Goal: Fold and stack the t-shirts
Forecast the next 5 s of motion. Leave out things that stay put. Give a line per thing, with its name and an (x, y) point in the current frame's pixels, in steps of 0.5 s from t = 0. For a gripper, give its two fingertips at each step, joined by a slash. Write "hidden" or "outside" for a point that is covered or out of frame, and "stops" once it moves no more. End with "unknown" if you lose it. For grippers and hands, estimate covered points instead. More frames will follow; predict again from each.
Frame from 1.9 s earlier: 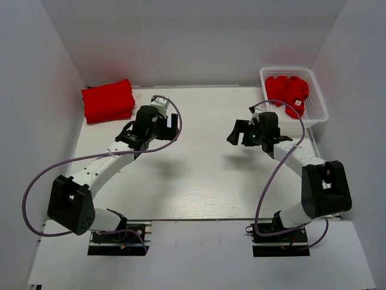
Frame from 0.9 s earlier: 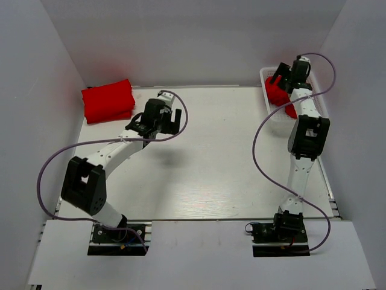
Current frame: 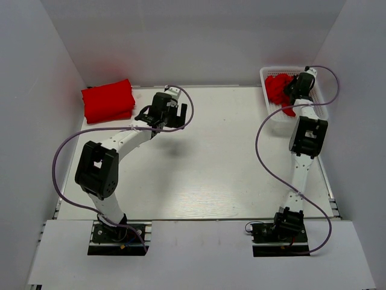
red t-shirt with white tag: (286, 92) (288, 73) (275, 64) (245, 70) (206, 117) (197, 135) (197, 136) (197, 136) (197, 132) (195, 72) (192, 96)
robot's left gripper: (165, 117)/(183, 121) (160, 120)/(179, 122) (149, 130)/(169, 130) (141, 133)/(161, 131) (132, 134)/(153, 131) (145, 136)/(165, 137) (174, 147)/(188, 153) (180, 152)/(187, 154) (183, 143)/(183, 143) (167, 41)/(167, 41) (169, 105)/(169, 105)
robot's right gripper: (286, 87)/(286, 87) (297, 54)/(297, 54) (286, 31)/(286, 31) (254, 13)/(254, 13) (211, 80)/(211, 80) (202, 127)/(213, 124) (221, 128)/(237, 127) (217, 136)/(230, 136) (214, 132)/(214, 132) (220, 39)/(220, 39) (225, 98)/(225, 98)

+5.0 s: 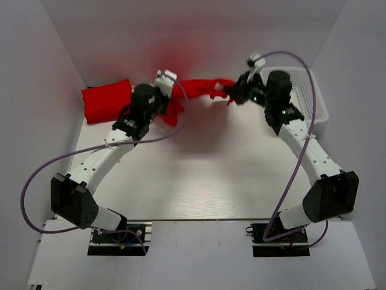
red t-shirt with white tag: (192, 95) (196, 118) (197, 125) (196, 124) (197, 125) (198, 127) (198, 127) (198, 127) (200, 124) (202, 118) (206, 115)
robot's left gripper: (167, 96)/(167, 96) (166, 143)/(182, 147) (144, 120)/(161, 119) (142, 127)/(159, 125) (156, 158)/(171, 155) (131, 153)/(149, 147) (138, 162)/(154, 157) (146, 158)/(155, 156) (152, 149)/(152, 149) (141, 127)/(141, 127) (143, 111)/(143, 111)
robot's right gripper: (225, 88)/(225, 88) (233, 142)/(250, 143) (214, 144)/(228, 143) (217, 140)/(231, 143) (230, 118)/(244, 120) (206, 134)/(221, 125) (181, 169)/(192, 157) (184, 171)/(191, 165) (202, 148)/(202, 148) (266, 119)/(266, 119) (273, 103)/(273, 103)

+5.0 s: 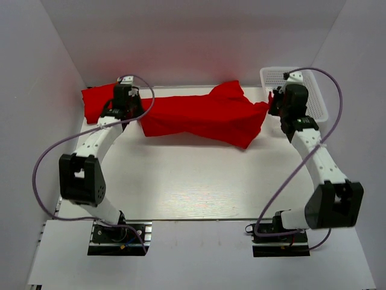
red t-shirt with white tag: (206, 115) (205, 94) (192, 113) (195, 142) (197, 148) (195, 142) (198, 136) (202, 132) stops
robot's left gripper: (143, 111)/(143, 111) (145, 47)/(145, 47) (146, 108)/(146, 108) (131, 135)/(148, 129) (136, 151)/(152, 144) (137, 128)/(152, 122) (144, 115)/(159, 110) (154, 104)/(167, 102) (143, 119)/(159, 115) (127, 171)/(144, 162) (137, 160)/(137, 160)
robot's right gripper: (273, 103)/(273, 103) (278, 24)/(278, 24) (279, 92)/(279, 92) (260, 120)/(279, 121) (225, 111)/(239, 109) (216, 110)/(230, 110) (233, 105)/(247, 109) (233, 106)/(247, 108) (217, 106)/(232, 101) (231, 130)/(248, 128) (234, 135)/(252, 135)

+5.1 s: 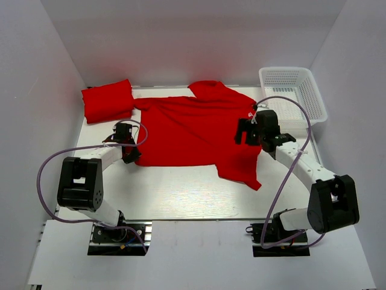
red t-shirt with white tag: (202, 132) (199, 133) (197, 134) (197, 134) (193, 129) (193, 122) stops
robot's left gripper: (137, 159)/(137, 159) (134, 171)/(134, 171) (131, 174)/(131, 174) (131, 174)/(131, 174) (132, 161)/(132, 161) (130, 143)/(130, 143) (130, 134)/(130, 134) (123, 124)/(138, 114) (136, 136)/(151, 129) (140, 142)/(155, 135) (139, 142)/(154, 135)
robot's right gripper: (235, 138)/(253, 138) (236, 171)/(254, 170) (227, 185)/(243, 179) (239, 183)/(239, 183) (229, 154)/(229, 154) (233, 126)/(233, 126) (234, 118)/(234, 118) (224, 107)/(238, 98) (227, 126)/(243, 122) (227, 130)/(237, 129) (233, 123)/(233, 123)

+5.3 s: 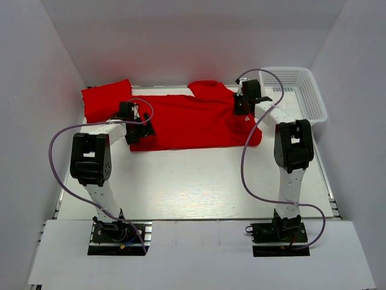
red t-shirt with white tag: (195, 120) (195, 120) (195, 120) (197, 127) (200, 141) (201, 150) stops
robot's left gripper: (139, 142)/(154, 135) (139, 141)/(154, 134) (138, 141)/(154, 134) (141, 137)/(156, 131) (139, 164)/(155, 156) (129, 136)/(146, 128) (128, 123)/(143, 117) (126, 124)/(141, 117) (129, 121)/(139, 116) (141, 116)/(141, 116) (132, 122)/(147, 115)
robot's right gripper: (235, 113)/(235, 113) (233, 108)/(248, 102) (230, 121)/(245, 118) (225, 132)/(239, 132) (231, 163)/(245, 165) (231, 124)/(246, 124) (225, 91)/(239, 90) (222, 99)/(235, 98) (220, 101)/(227, 100) (223, 101)/(223, 101) (220, 91)/(220, 91)

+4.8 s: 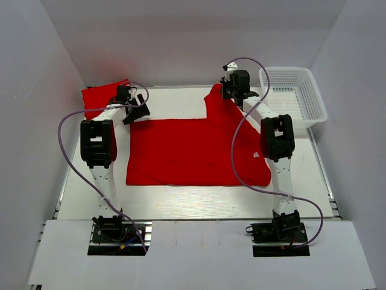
red t-shirt with white tag: (201, 148) (201, 149) (201, 149) (201, 149) (200, 151) (199, 157) (198, 160) (199, 161) (199, 161) (198, 160) (193, 155)
robot's left gripper: (133, 121)/(148, 114) (126, 122)/(142, 115) (129, 127)/(141, 122) (137, 124)/(137, 124) (138, 129)/(138, 129) (133, 137)/(133, 137) (129, 135)/(129, 135) (112, 164)/(128, 152) (130, 144)/(146, 135) (142, 156)/(158, 148) (168, 193)/(184, 189)
robot's right gripper: (221, 92)/(221, 92) (219, 94)/(219, 94) (220, 94)/(220, 94) (219, 95)/(219, 95) (231, 101)/(231, 101) (245, 126)/(245, 126) (247, 138)/(247, 138) (239, 169)/(255, 167) (230, 157)/(245, 156) (226, 155)/(240, 159) (203, 110)/(212, 114)

